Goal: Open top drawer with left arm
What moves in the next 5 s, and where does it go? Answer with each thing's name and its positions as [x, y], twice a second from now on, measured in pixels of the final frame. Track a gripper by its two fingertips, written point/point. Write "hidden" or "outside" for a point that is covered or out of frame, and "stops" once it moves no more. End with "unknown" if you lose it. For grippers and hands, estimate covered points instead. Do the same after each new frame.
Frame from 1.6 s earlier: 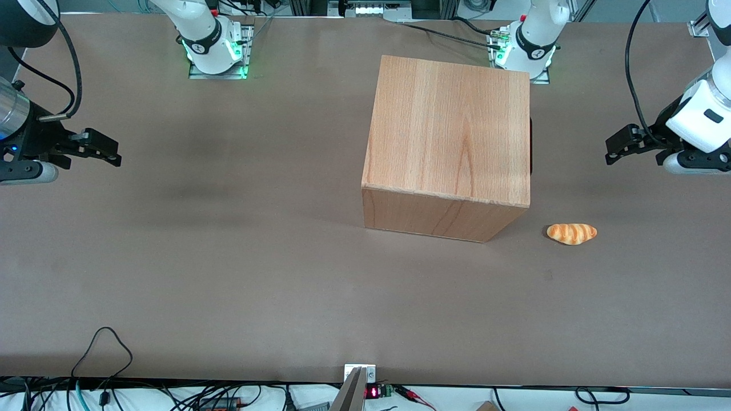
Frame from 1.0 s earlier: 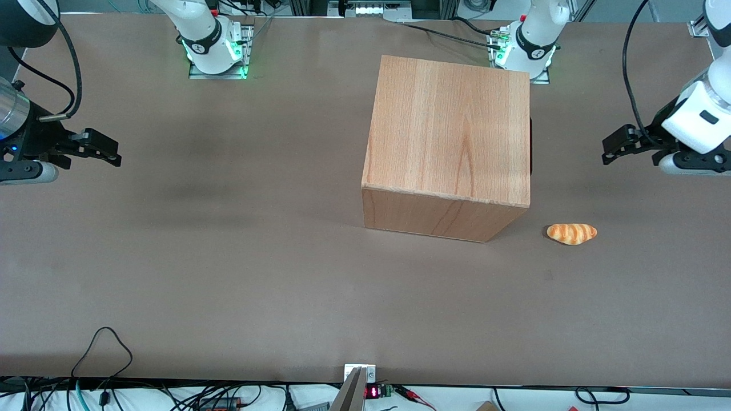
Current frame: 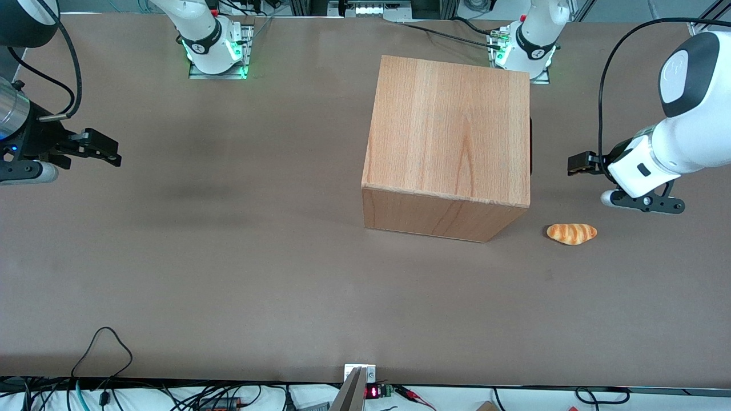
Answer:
wooden top drawer with black handle: [473, 151] [473, 151] [473, 151] [473, 151] [473, 151] [473, 151] [474, 151] [478, 152] [490, 153] [507, 154] [526, 156]
gripper: [570, 171]/[610, 177] [556, 161]/[592, 170] [547, 159]/[581, 170] [536, 159]/[567, 170] [527, 159]/[557, 170] [528, 156]/[556, 167] [528, 158]/[556, 168] [528, 164]/[557, 173] [544, 167]/[574, 174] [559, 169]/[590, 176] [578, 172]/[608, 177]

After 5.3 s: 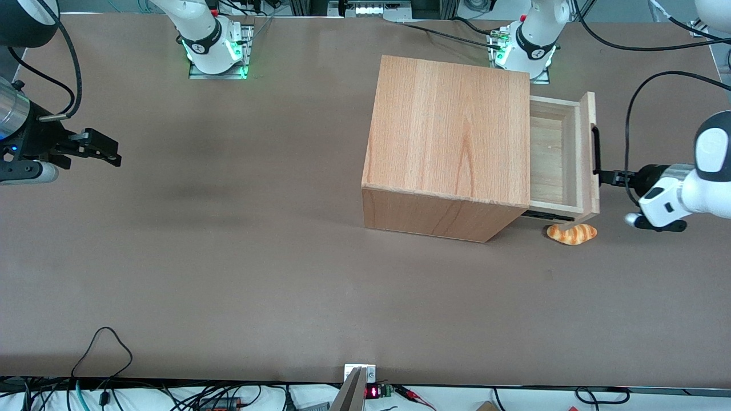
wooden top drawer with black handle: [538, 158] [552, 159] [572, 161] stops
gripper: [591, 175]/[621, 178] [604, 178]/[634, 179] [623, 182]/[652, 183] [629, 184]/[658, 184] [630, 184]/[658, 184] [630, 184]/[658, 188] [630, 185]/[658, 189] [630, 184]/[658, 189] [628, 184]/[655, 191] [625, 183]/[651, 191] [623, 182]/[649, 190]

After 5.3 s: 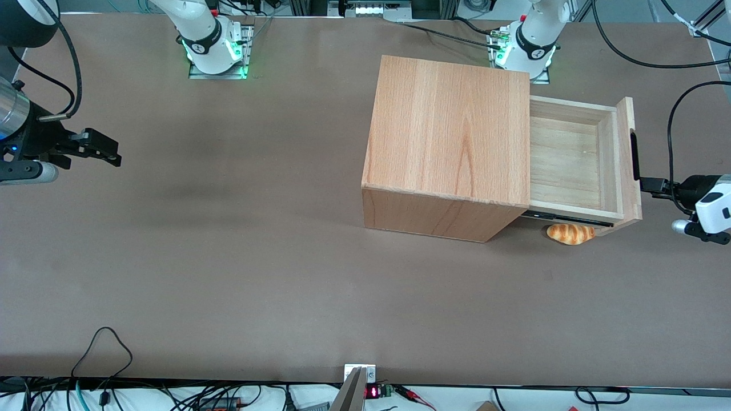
gripper: [627, 185]/[653, 193] [631, 186]/[657, 194] [636, 187]/[662, 195] [644, 187]/[670, 195] [674, 187]/[703, 195] [676, 180]/[709, 189] [647, 165]/[686, 170] [627, 146]/[674, 152] [624, 145]/[668, 148] [619, 140]/[662, 141] [615, 137]/[658, 139]

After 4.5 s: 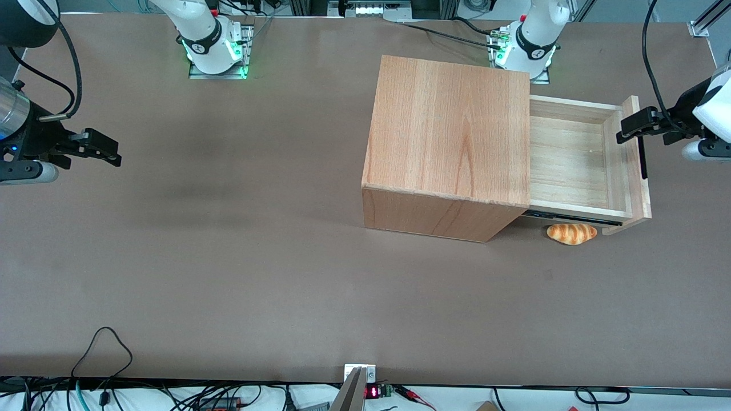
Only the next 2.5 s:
gripper: [619, 140]/[662, 141] [615, 137]/[658, 139] [616, 132]/[659, 134] [611, 129]/[654, 131] stops

